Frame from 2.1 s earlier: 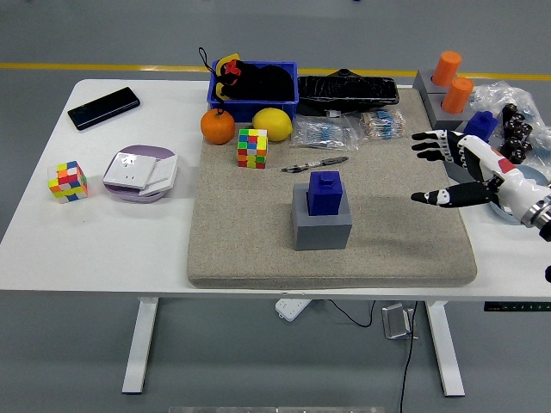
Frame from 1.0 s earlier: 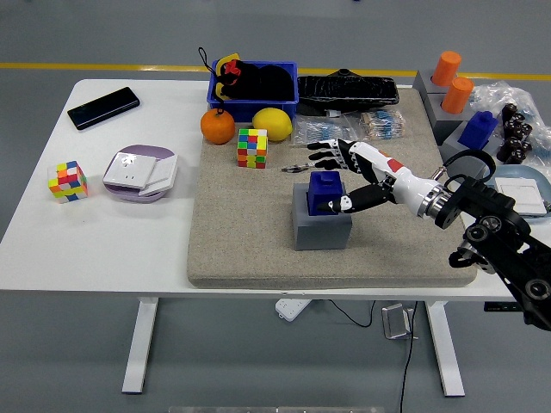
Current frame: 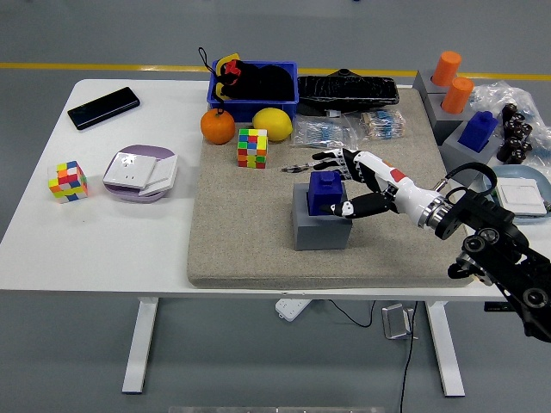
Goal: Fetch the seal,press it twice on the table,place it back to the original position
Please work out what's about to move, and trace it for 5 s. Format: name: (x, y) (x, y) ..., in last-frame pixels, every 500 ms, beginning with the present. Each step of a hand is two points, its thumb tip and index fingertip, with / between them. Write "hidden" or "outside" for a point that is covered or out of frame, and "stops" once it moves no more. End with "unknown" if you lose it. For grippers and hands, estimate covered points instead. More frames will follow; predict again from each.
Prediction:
dark blue square seal: (325, 194) (325, 195) (325, 196) (326, 189) (341, 174) (382, 174) (392, 207) (393, 219) (390, 208) (370, 181) (346, 180)
right robot hand: (321, 209)/(313, 157) (321, 206)/(312, 164) (319, 205)/(312, 170) (320, 198)/(313, 163) (336, 183)/(329, 148) (376, 182)/(372, 148) (387, 213)/(383, 182) (388, 225)/(386, 194) (384, 215)/(382, 183) (364, 190)/(361, 156) (340, 189)/(335, 154)

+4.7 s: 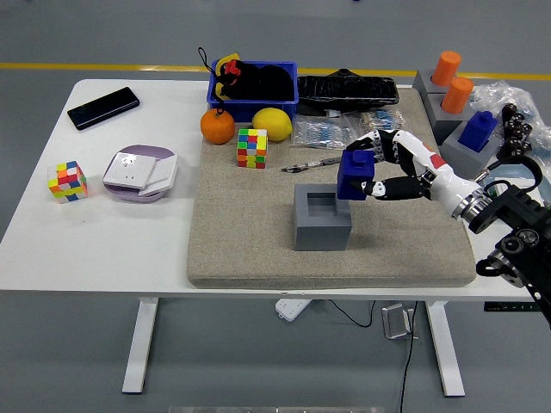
dark blue square seal: (356, 175) (339, 184) (327, 191) (324, 192) (322, 192) (323, 190) (325, 191) stops
right robot hand: (350, 184)/(346, 149) (333, 193)/(328, 158) (321, 199)/(316, 165) (319, 200)/(312, 166) (317, 200)/(310, 167) (319, 198)/(310, 165) (321, 199)/(313, 167) (321, 201)/(314, 169) (320, 204)/(312, 165) (321, 205)/(311, 152) (329, 188)/(329, 139)

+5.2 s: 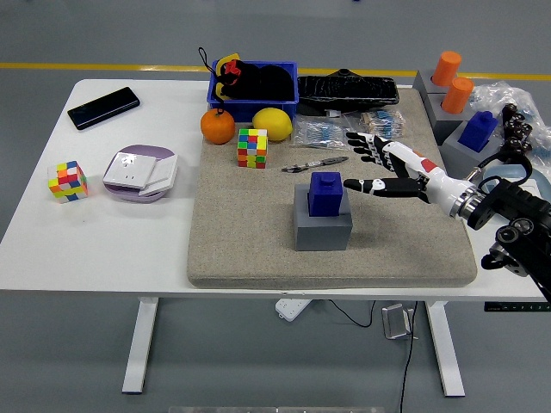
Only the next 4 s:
right robot hand: (343, 183)/(346, 135) (432, 156)/(440, 127) (479, 185)/(490, 167) (485, 199)/(496, 180) stops

